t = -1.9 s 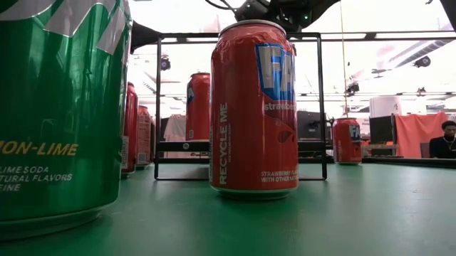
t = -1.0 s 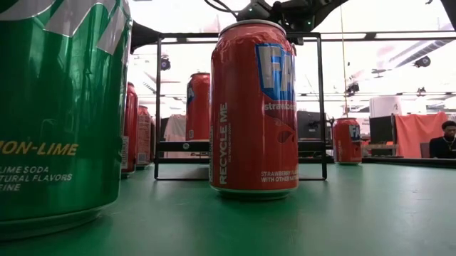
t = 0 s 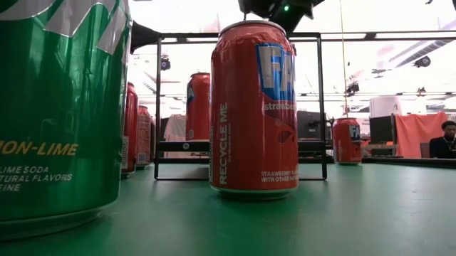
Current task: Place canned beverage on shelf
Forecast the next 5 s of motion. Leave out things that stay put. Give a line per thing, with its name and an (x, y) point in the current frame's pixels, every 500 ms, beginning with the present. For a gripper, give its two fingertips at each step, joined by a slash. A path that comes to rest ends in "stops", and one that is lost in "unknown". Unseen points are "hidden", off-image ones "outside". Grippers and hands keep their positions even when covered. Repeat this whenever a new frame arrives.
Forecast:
right gripper: (246, 77)/(276, 75) (251, 82)/(280, 81) (256, 87)/(284, 86) (260, 92)/(286, 92) (256, 88)/(282, 88) stops

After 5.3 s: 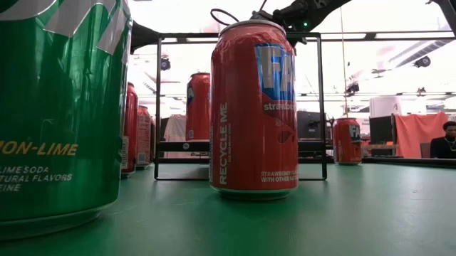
right gripper: (253, 89)/(279, 89) (253, 89)/(279, 89) (257, 85)/(282, 87) (261, 81)/(284, 85) (278, 82)/(293, 85) (304, 89)/(313, 90) (315, 95)/(331, 92) (322, 102)/(344, 100) (332, 112)/(356, 110) (333, 128)/(358, 123) (335, 137)/(358, 127)

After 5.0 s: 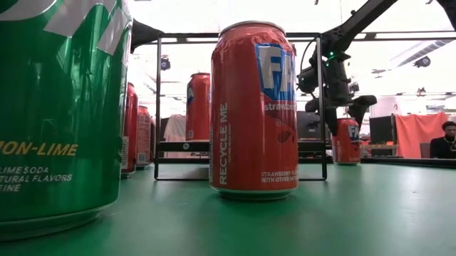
red strawberry Fanta can: (346, 141) (319, 105) (296, 85) (289, 93) (283, 98) (280, 97) hidden hidden hidden hidden hidden
left gripper: (165, 33)/(159, 36) (165, 33)/(159, 36) (165, 33)/(159, 36) (165, 33)/(159, 36) (165, 33)/(159, 36) (165, 33)/(159, 36) (166, 16)/(153, 30) (171, 3)/(152, 26) (179, 6)/(156, 27) (190, 8)/(164, 28) (202, 11)/(173, 30)
right gripper: (335, 137)/(358, 127) (309, 97)/(333, 93) (286, 73)/(312, 77) (276, 77)/(306, 82) (269, 79)/(299, 85) (264, 79)/(297, 84) (262, 82)/(294, 87) (260, 85)/(292, 90) (252, 81)/(284, 86) (253, 77)/(281, 83) (257, 73)/(281, 81)

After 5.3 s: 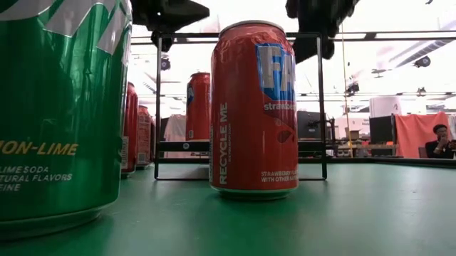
left gripper: (209, 12)/(178, 31) (234, 27)/(203, 37) (249, 50)/(228, 58) (250, 61)/(231, 67) (250, 65)/(231, 71) (248, 61)/(230, 67) stops
right gripper: (260, 71)/(281, 80) (264, 78)/(281, 91) (262, 77)/(279, 88) (262, 75)/(279, 87) (262, 73)/(279, 86) (263, 73)/(280, 85) (262, 71)/(279, 83) (258, 70)/(275, 82) (257, 76)/(274, 87) (258, 77)/(275, 89) (261, 74)/(278, 87)

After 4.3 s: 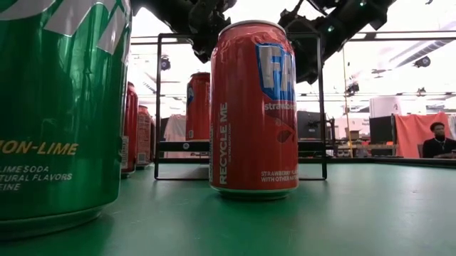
left gripper: (246, 63)/(228, 70) (246, 61)/(228, 69) (246, 55)/(228, 62) (246, 49)/(228, 57) (245, 53)/(227, 61) (244, 58)/(227, 65) (244, 60)/(227, 67) (244, 60)/(227, 67) (241, 43)/(224, 51) outside outside
right gripper: (256, 78)/(274, 90) (260, 75)/(277, 87) (263, 74)/(280, 87) (259, 69)/(276, 82) (252, 71)/(268, 82) (250, 76)/(266, 87) (252, 78)/(269, 90) (257, 77)/(275, 89) (260, 64)/(278, 75) (254, 59)/(276, 67) (245, 65)/(272, 70)

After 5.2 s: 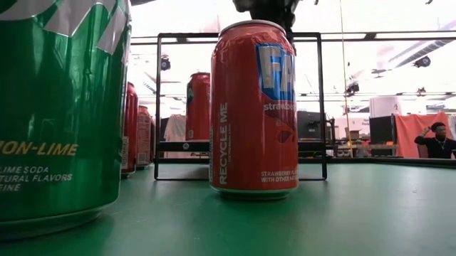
right gripper: (242, 68)/(271, 71) (242, 73)/(272, 76) (242, 74)/(272, 77) (241, 72)/(271, 75) (237, 66)/(267, 68) (234, 64)/(264, 65) stops

